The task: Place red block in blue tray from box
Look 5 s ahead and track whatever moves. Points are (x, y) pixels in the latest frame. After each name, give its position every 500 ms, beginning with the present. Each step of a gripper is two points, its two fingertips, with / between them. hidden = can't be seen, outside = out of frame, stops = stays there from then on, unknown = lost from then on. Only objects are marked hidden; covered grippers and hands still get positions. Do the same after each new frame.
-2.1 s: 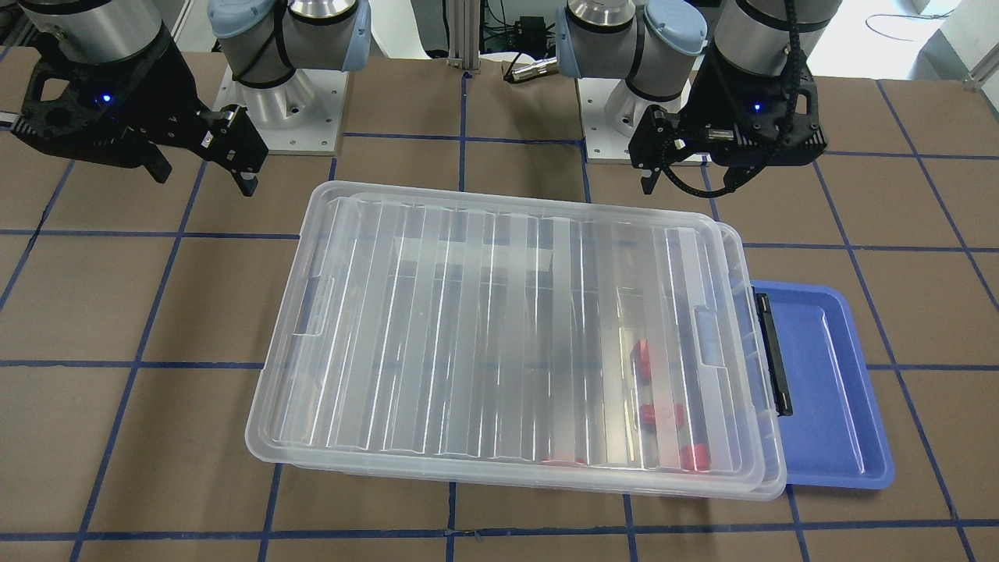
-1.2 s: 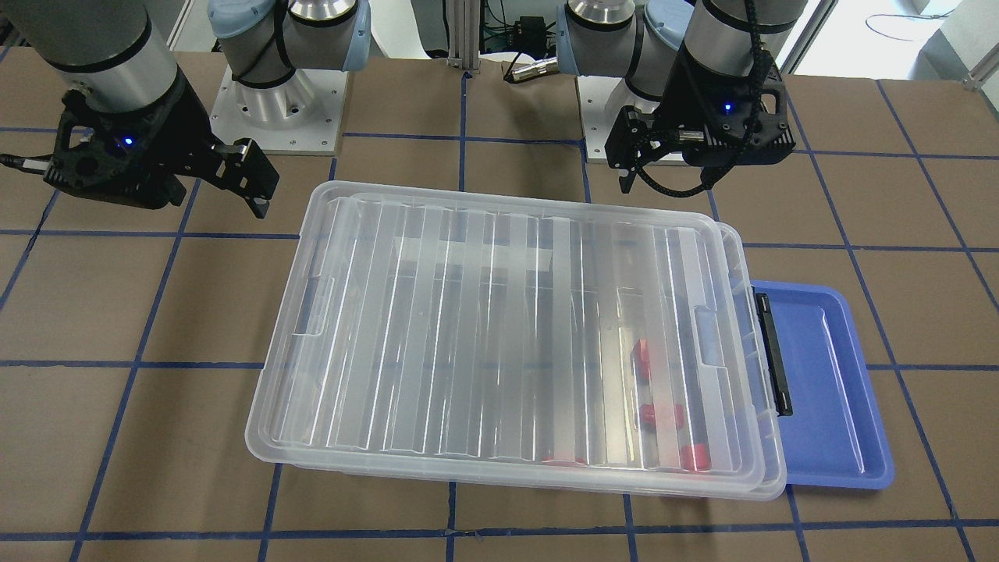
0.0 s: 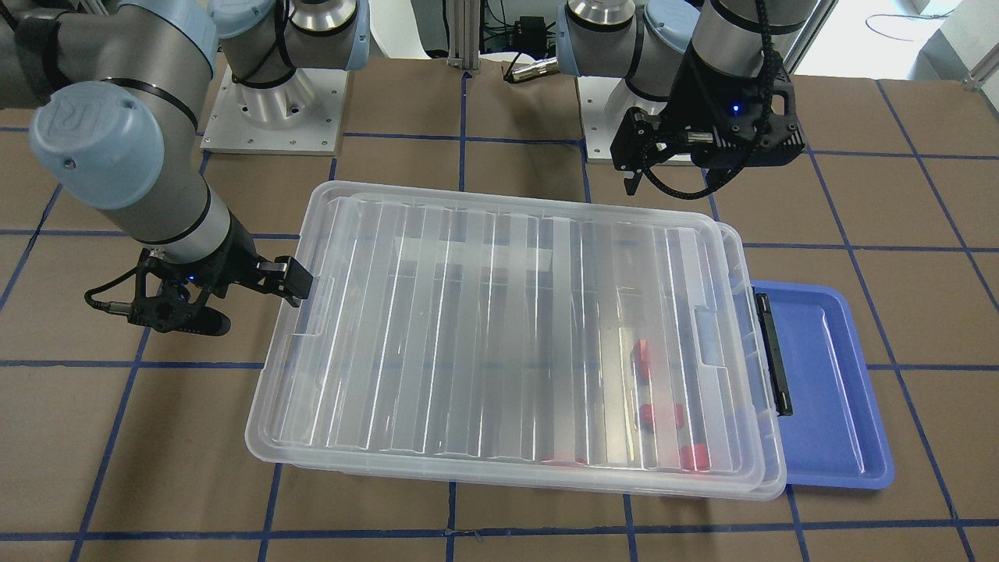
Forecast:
clear plastic box lid: (515, 334) (515, 334) (504, 333) (492, 332) (478, 331) (452, 329) (426, 327) (402, 325) (383, 323) (369, 322) (359, 322)
robot's right gripper: (295, 302)/(228, 294) (298, 313)/(232, 305) (292, 314)/(225, 310) (285, 314)/(216, 313) (265, 315)/(195, 316) (241, 317)/(171, 320) (208, 319)/(136, 323) (176, 317)/(103, 324) (153, 315)/(78, 323) (136, 313)/(61, 320) (122, 295)/(43, 300)

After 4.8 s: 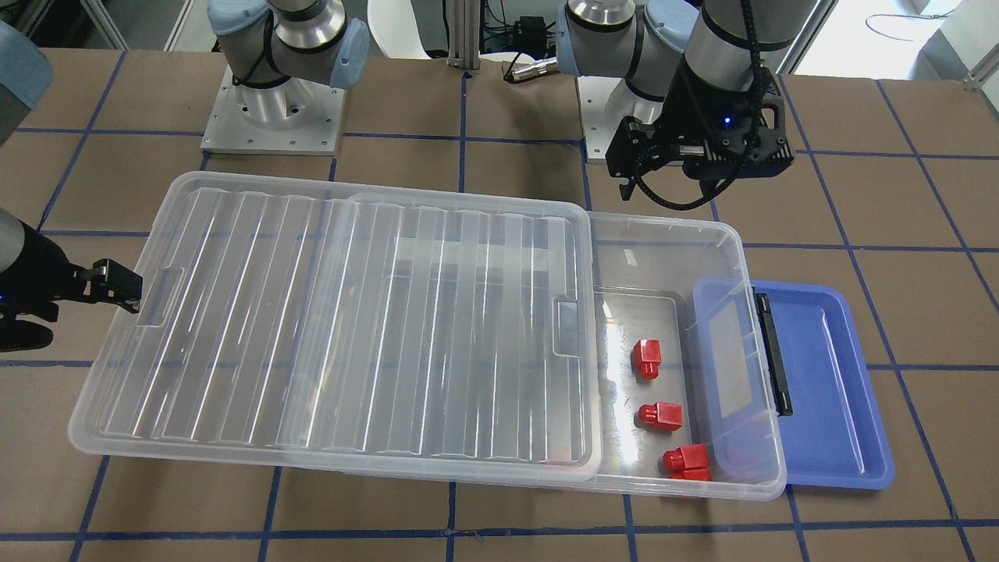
robot's left gripper: (698, 192)/(625, 196) (704, 234)/(632, 232) (701, 282)/(635, 278) (684, 299)/(623, 298) (679, 314)/(620, 316) (673, 328)/(616, 330) (672, 336)/(616, 338) (669, 344)/(614, 345) (675, 353)/(620, 354) (676, 354)/(622, 355) (661, 362)/(637, 362)
robot's right gripper: (131, 306)/(54, 312) (111, 274)/(29, 271) (120, 265)/(35, 260) (131, 263)/(46, 260) stops

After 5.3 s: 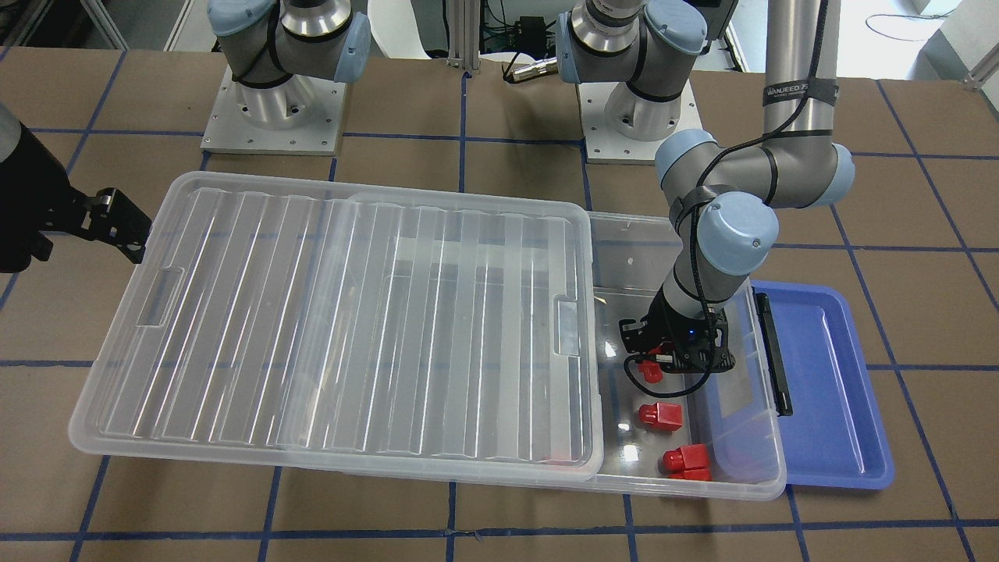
clear plastic box lid: (359, 322) (359, 322) (359, 322) (359, 322) (359, 322) (359, 322) (359, 322) (359, 322) (379, 324) (408, 327) (444, 329)
red block: (651, 364) (668, 329) (710, 316) (768, 318) (826, 320) (819, 348) (801, 381) stops
robot's left gripper: (663, 363)/(642, 364) (675, 333)/(652, 333) (730, 278)/(704, 278) (830, 285)/(804, 284) (854, 338)/(831, 334) (838, 382)/(817, 377) (836, 388)/(808, 382) (868, 364)/(810, 352) (851, 314)/(784, 305) (775, 271)/(701, 268) (746, 239)/(670, 237)
robot's right gripper: (138, 258)/(53, 255) (138, 258)/(55, 255) (139, 258)/(55, 255) (139, 259)/(56, 256) (139, 259)/(56, 256) (134, 264)/(51, 261) (103, 279)/(26, 270) (108, 287)/(40, 276) (132, 290)/(65, 281) (177, 305)/(105, 301) (224, 315)/(154, 311)

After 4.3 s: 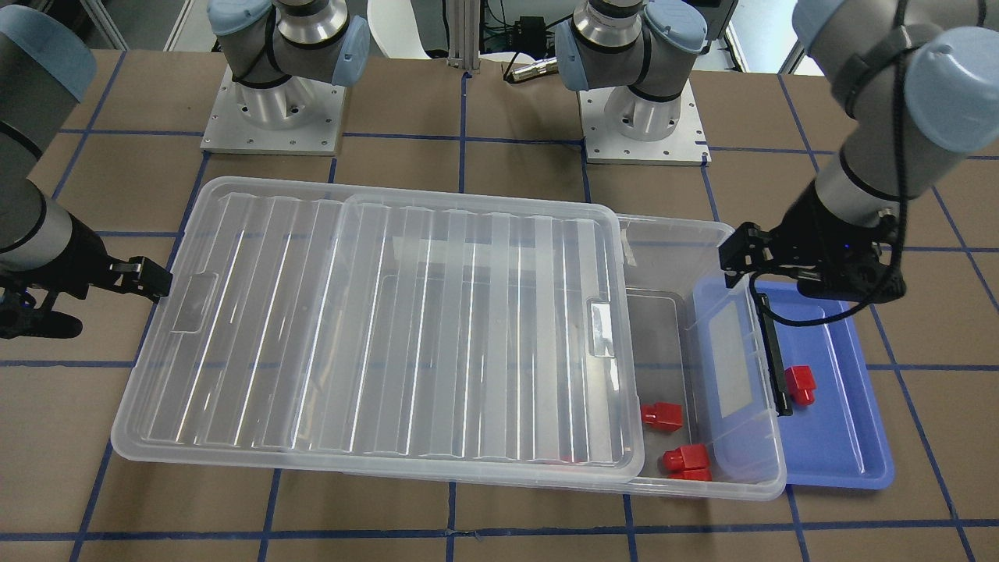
clear plastic box lid: (393, 326) (429, 328) (465, 331) (493, 332) (515, 334) stops
robot's left gripper: (809, 287)/(737, 282) (753, 254)/(678, 252) (723, 222)/(647, 221) (705, 211)/(628, 210) (704, 209)/(627, 208) (705, 207)/(628, 206) (707, 201)/(629, 201) (706, 201)/(629, 200) (706, 209)/(629, 208) stops
robot's right gripper: (159, 301)/(89, 295) (204, 311)/(133, 307) (244, 316)/(174, 312) (267, 317)/(199, 314) (276, 319)/(208, 317) (255, 300)/(179, 297) (261, 244)/(184, 241) (255, 218)/(177, 214) (244, 211)/(165, 205) (242, 206)/(162, 199) (242, 203)/(162, 196)

